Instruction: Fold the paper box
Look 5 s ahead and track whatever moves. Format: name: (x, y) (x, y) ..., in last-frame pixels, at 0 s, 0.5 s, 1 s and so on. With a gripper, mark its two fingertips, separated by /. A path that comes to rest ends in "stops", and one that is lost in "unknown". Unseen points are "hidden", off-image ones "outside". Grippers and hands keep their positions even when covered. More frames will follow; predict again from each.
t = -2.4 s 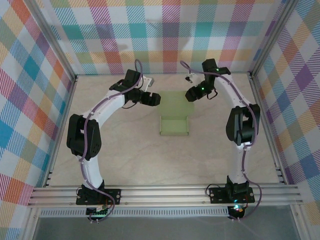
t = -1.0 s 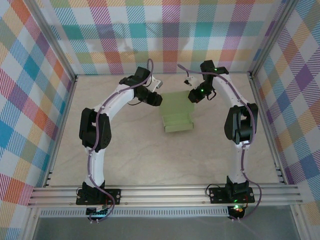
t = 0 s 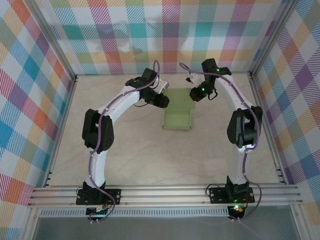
green paper box: (178, 109) (178, 109) (178, 109) (177, 109) (176, 108) (174, 107) (173, 108) (172, 111) (171, 115) (171, 117) (171, 118)
robot's left gripper: (161, 102)/(167, 104) (157, 98)/(163, 100) (158, 99)/(163, 101) (160, 99)/(162, 100) (161, 100)/(161, 100) (160, 101)/(160, 101) (160, 100)/(160, 100) (160, 103)/(160, 103) (159, 107)/(159, 107) (158, 110)/(158, 110) (158, 112)/(158, 112)
robot's right gripper: (191, 98)/(192, 98) (192, 98)/(192, 98) (192, 98)/(192, 98) (191, 99)/(191, 99) (191, 99)/(191, 99) (189, 98)/(189, 98) (189, 101)/(189, 101) (188, 102)/(188, 102) (187, 106)/(187, 106) (186, 109)/(186, 109) (186, 110)/(186, 110)

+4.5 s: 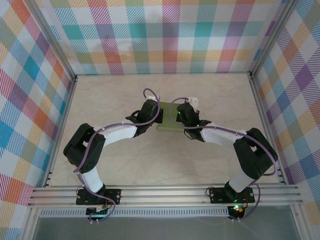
green paper box: (171, 117) (171, 118) (170, 120) (170, 121) (168, 121) (167, 121) stops
robot's left gripper: (158, 110)/(158, 110) (158, 112)/(158, 112) (158, 114)/(158, 114) (156, 118)/(156, 118) (154, 121)/(154, 121) (153, 122)/(153, 122) (152, 122)/(154, 122) (149, 124)/(158, 125) (140, 134)/(157, 136) (140, 117)/(157, 118) (141, 113)/(155, 109)
robot's right gripper: (186, 109)/(186, 109) (186, 110)/(186, 110) (185, 112)/(186, 112) (184, 115)/(185, 115) (180, 120)/(184, 120) (182, 121)/(193, 120) (179, 107)/(191, 110) (174, 116)/(185, 121) (174, 116)/(184, 121) (173, 115)/(183, 121) (171, 116)/(182, 121)

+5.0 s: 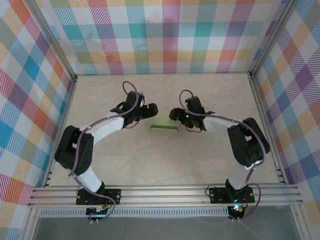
green paper box: (165, 121) (163, 122) (163, 123) (163, 123) (163, 123) (163, 123) (162, 122) (161, 121) (161, 119) (166, 111) (175, 103)
robot's left gripper: (141, 113)/(155, 109) (146, 122)/(154, 120) (148, 123)/(153, 122) (148, 123)/(154, 121) (143, 119)/(150, 117) (145, 123)/(149, 121) (144, 123)/(147, 121) (144, 123)/(147, 121) (143, 123)/(147, 121) (134, 112)/(148, 109) (135, 98)/(150, 109)
robot's right gripper: (172, 116)/(182, 121) (171, 116)/(181, 121) (172, 120)/(181, 124) (173, 122)/(179, 125) (176, 116)/(184, 121) (174, 117)/(181, 122) (172, 118)/(179, 124) (168, 118)/(173, 123) (168, 118)/(170, 121) (171, 113)/(173, 117) (185, 102)/(187, 106)

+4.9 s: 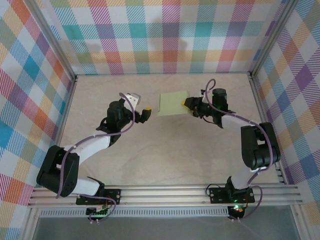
green paper box: (174, 104) (178, 101) (177, 103) (177, 101) (177, 102) (177, 106) (174, 124) (172, 131) stops
robot's left gripper: (134, 99)/(149, 107) (155, 106)/(164, 121) (162, 105)/(167, 116) (165, 104)/(168, 111) (165, 106)/(168, 111) (164, 110)/(166, 115) (161, 123)/(163, 130) (157, 131)/(159, 137) (159, 131)/(160, 137) stops
robot's right gripper: (182, 103)/(185, 107) (187, 101)/(188, 105) (186, 103)/(187, 108) (186, 102)/(187, 106) (186, 101)/(187, 107) (190, 99)/(192, 108) (194, 110)/(203, 112) (187, 124)/(196, 118) (184, 123)/(189, 118) (184, 125)/(187, 123) (187, 124)/(187, 124)

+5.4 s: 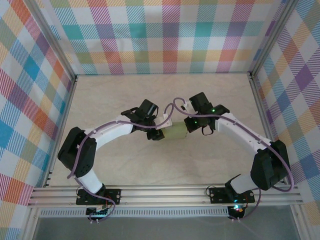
robot's left gripper: (162, 129)/(163, 136) (163, 128)/(164, 135) (162, 127)/(165, 137) (158, 120)/(165, 136) (148, 115)/(159, 123) (151, 119)/(157, 124) (153, 120)/(157, 123) (156, 121)/(156, 121) (156, 121)/(156, 121) (157, 119)/(157, 119) (158, 118)/(158, 118)

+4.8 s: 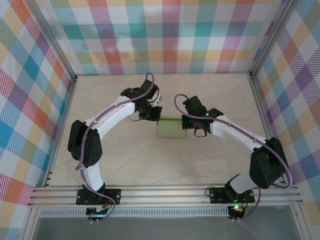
green paper box: (172, 127) (171, 127) (172, 132) (173, 134) (173, 132) (174, 134) stops
robot's left gripper: (158, 119)/(158, 119) (158, 118)/(158, 118) (158, 126)/(158, 126) (158, 123)/(158, 123) (158, 124)/(158, 124) (160, 126)/(160, 126) (161, 127)/(161, 127) (158, 127)/(163, 129) (155, 128)/(163, 132) (148, 124)/(161, 126) (157, 129)/(161, 129)
robot's right gripper: (187, 121)/(187, 121) (187, 121)/(187, 121) (187, 127)/(187, 127) (187, 124)/(187, 124) (187, 125)/(187, 125) (179, 127)/(189, 123) (181, 119)/(195, 120) (182, 128)/(195, 129) stops

